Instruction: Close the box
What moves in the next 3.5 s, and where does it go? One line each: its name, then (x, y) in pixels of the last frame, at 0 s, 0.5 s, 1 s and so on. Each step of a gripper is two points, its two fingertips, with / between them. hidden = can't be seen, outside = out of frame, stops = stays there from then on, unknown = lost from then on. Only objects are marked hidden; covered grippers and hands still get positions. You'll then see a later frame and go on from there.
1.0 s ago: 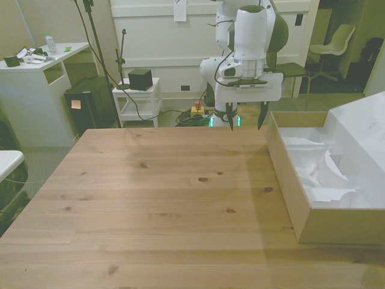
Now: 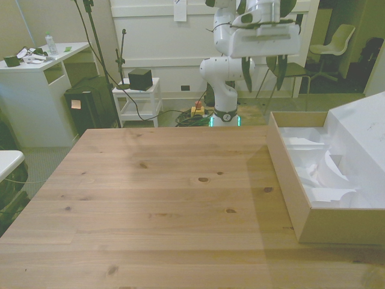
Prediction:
cardboard box lid with white lining: (367, 126) (367, 126) (367, 126) (367, 126) (367, 126) (354, 125) (342, 123) (332, 122)
robot gripper: (250, 92)/(279, 90) (305, 58)/(328, 57) outside outside outside outside outside (280, 88)/(307, 97)

